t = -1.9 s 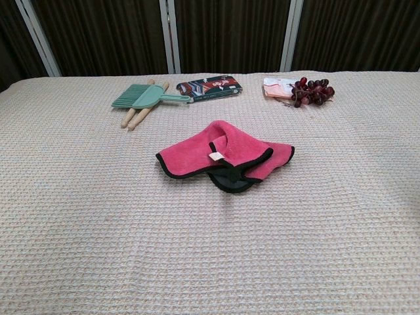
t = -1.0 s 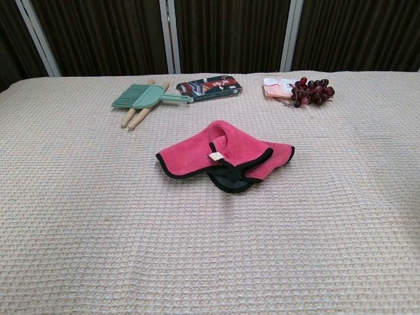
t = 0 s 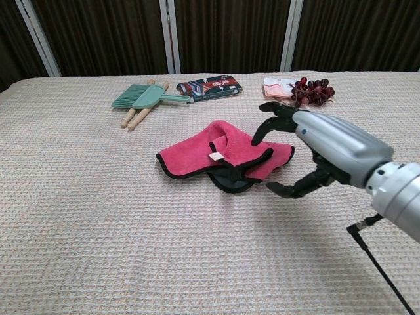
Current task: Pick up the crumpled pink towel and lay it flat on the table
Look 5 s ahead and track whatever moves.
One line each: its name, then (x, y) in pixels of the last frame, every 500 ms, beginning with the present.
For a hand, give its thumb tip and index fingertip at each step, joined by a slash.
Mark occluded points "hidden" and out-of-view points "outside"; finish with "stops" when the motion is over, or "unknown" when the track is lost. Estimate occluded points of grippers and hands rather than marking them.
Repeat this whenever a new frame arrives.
pink towel with black trim: (224, 156) (224, 156) (224, 156) (224, 156) (224, 155) (224, 155) (227, 149) (239, 123) (243, 103) (238, 99) (237, 97)
left robot hand: outside outside outside outside outside outside outside outside outside (88, 110)/(89, 35) (156, 134)/(152, 64)
right robot hand: (266, 185)/(253, 144) (241, 180)/(233, 148) (224, 177)/(222, 154) (224, 172)/(224, 155) (228, 163)/(229, 151) (233, 160)/(236, 154) (231, 152)/(234, 146) outside outside outside outside

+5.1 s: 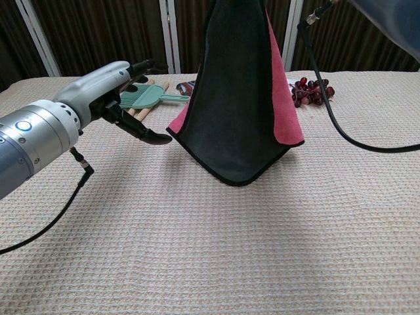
pink towel with black trim: (237, 97) (237, 99) (236, 101) (236, 102) (232, 100) (230, 99) (231, 98) (233, 98) (230, 98) (224, 83) (228, 66)
left robot hand: (172, 139)/(167, 70) (188, 134)/(175, 68) (208, 132)/(191, 65) (203, 142)/(190, 76) (185, 117)/(171, 51) (168, 119)/(155, 64) (169, 116)/(162, 93) (169, 108)/(163, 94) (163, 89)/(161, 80) (165, 31)/(164, 20) outside

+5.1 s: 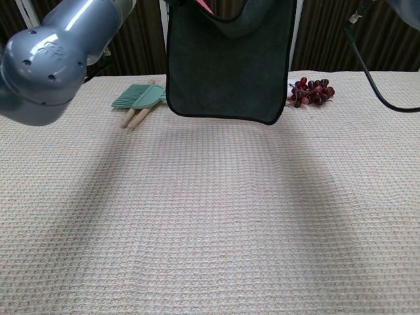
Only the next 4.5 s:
pink towel with black trim: (229, 63) (233, 81) (230, 112) (216, 128) (215, 150) (217, 173) (215, 186) (216, 195) (217, 203) (218, 207)
left robot hand: outside (188, 33)/(186, 21) (154, 98)/(156, 80) (127, 122)/(118, 87) (117, 153)/(110, 126) (127, 189)/(121, 160) (137, 212)/(132, 180) (144, 231)/(149, 176) (115, 236)/(135, 154) (78, 221)/(102, 138)
right robot hand: outside outside (303, 77)/(305, 71) (317, 108)/(320, 101) (335, 145)/(337, 138) (340, 175)/(342, 169) (332, 198)/(333, 192) (329, 208)/(319, 176) (351, 214)/(326, 137) (379, 210)/(350, 124)

